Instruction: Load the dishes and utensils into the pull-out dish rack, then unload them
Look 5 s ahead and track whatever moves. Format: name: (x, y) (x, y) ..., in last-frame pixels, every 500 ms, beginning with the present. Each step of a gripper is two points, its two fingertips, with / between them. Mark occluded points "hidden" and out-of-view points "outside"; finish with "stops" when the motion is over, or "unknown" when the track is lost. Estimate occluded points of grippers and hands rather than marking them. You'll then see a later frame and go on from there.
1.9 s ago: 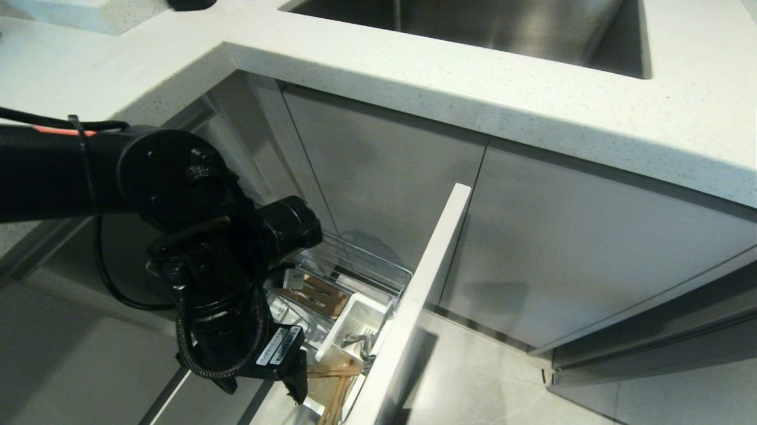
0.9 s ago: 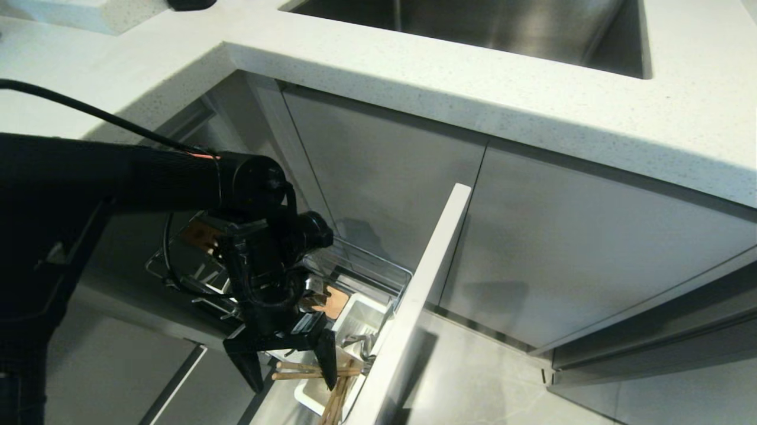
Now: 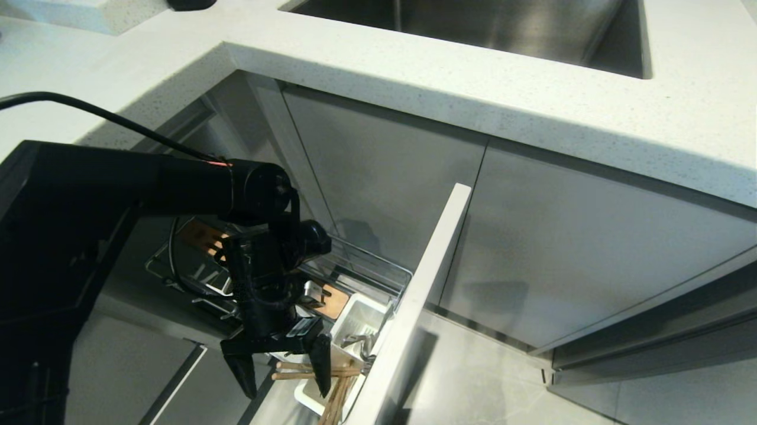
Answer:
wooden chopstick: (318, 367) (318, 367) (318, 367) (324, 380) (320, 377) (314, 369) (305, 363) (285, 357) (240, 337) (170, 296) (96, 199)
robot's left gripper: (256, 394)/(326, 396) (258, 392)/(327, 393) (273, 393)/(317, 393) (315, 392)/(320, 391) (308, 400)/(314, 399) (301, 398)/(306, 398) (290, 390)/(295, 390) (268, 381)/(274, 381) (234, 373)/(240, 374) (137, 349)/(141, 350) outside

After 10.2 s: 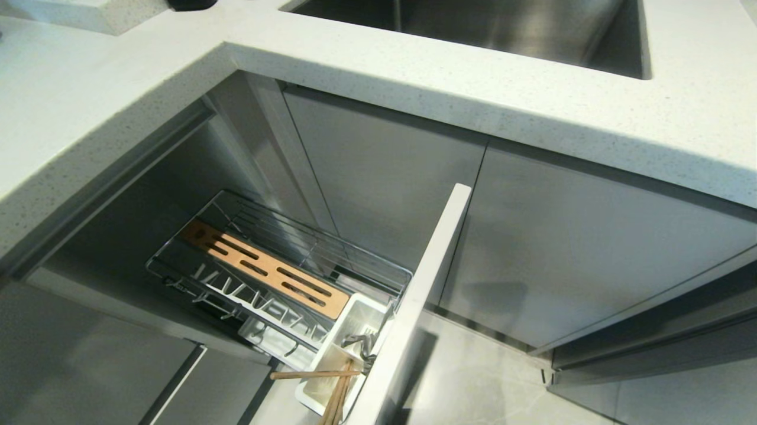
robot's left gripper: outside outside outside outside outside outside outside (168, 126)/(169, 125) (208, 265)/(210, 264) (222, 335)/(234, 335) (226, 382)/(288, 387)

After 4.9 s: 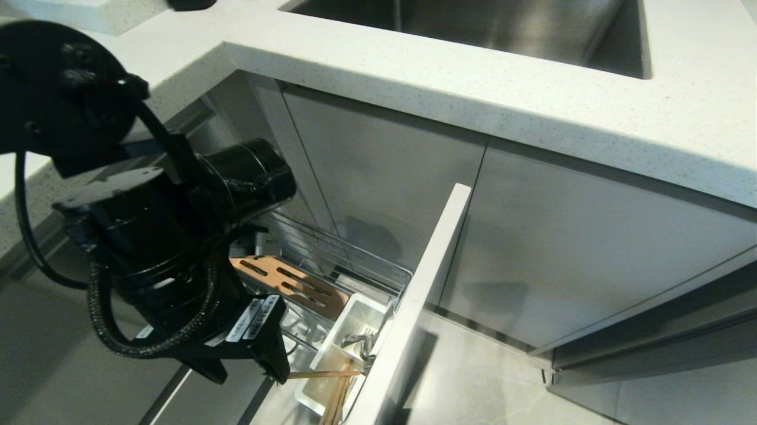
wooden chopstick: (315, 374) (315, 374) (315, 374) (315, 374) (315, 374) (317, 375) (316, 376) (312, 376) (307, 373) (301, 361) (277, 340)
robot's left gripper: (227, 376)/(284, 380) (237, 393)/(312, 402) (233, 393)/(308, 407) (243, 396)/(318, 409) (264, 400)/(308, 407) (298, 402)/(304, 403) (294, 412)/(300, 413) outside (285, 407)/(292, 409) (286, 385)/(293, 386) (249, 365)/(257, 366)

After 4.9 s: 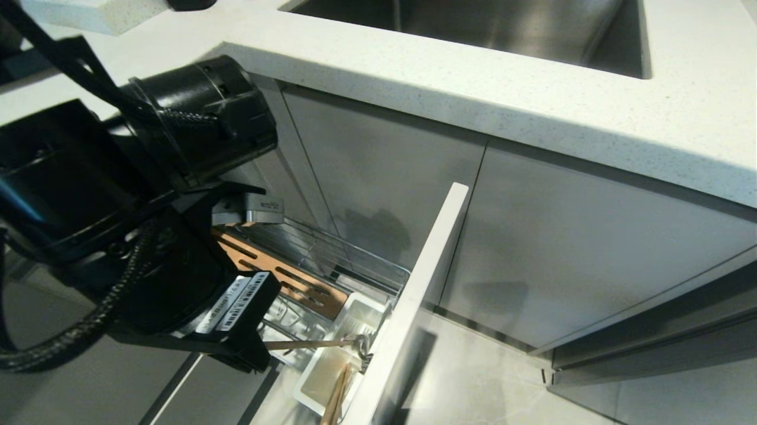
wooden chopstick: (290, 345) (196, 301) (118, 198) hidden hidden hidden hidden hidden hidden hidden hidden
robot's left gripper: (256, 367)/(263, 369) (159, 334)/(167, 335) (50, 236)/(57, 234) outside stops

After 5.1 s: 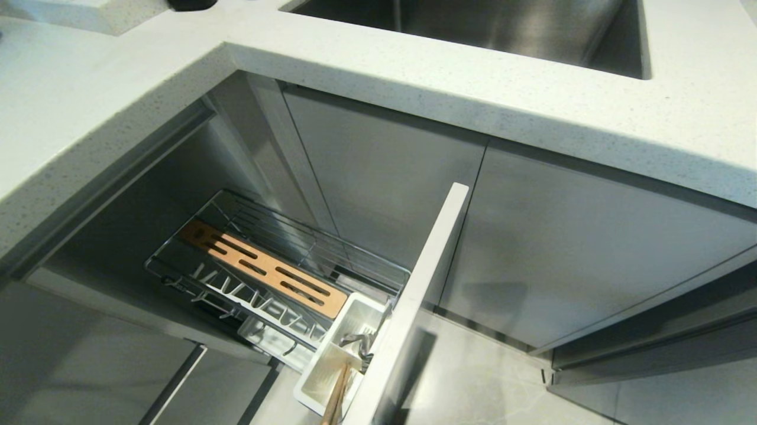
robot's left gripper: outside outside outside outside outside outside outside outside outside outside (167, 47)/(168, 46)

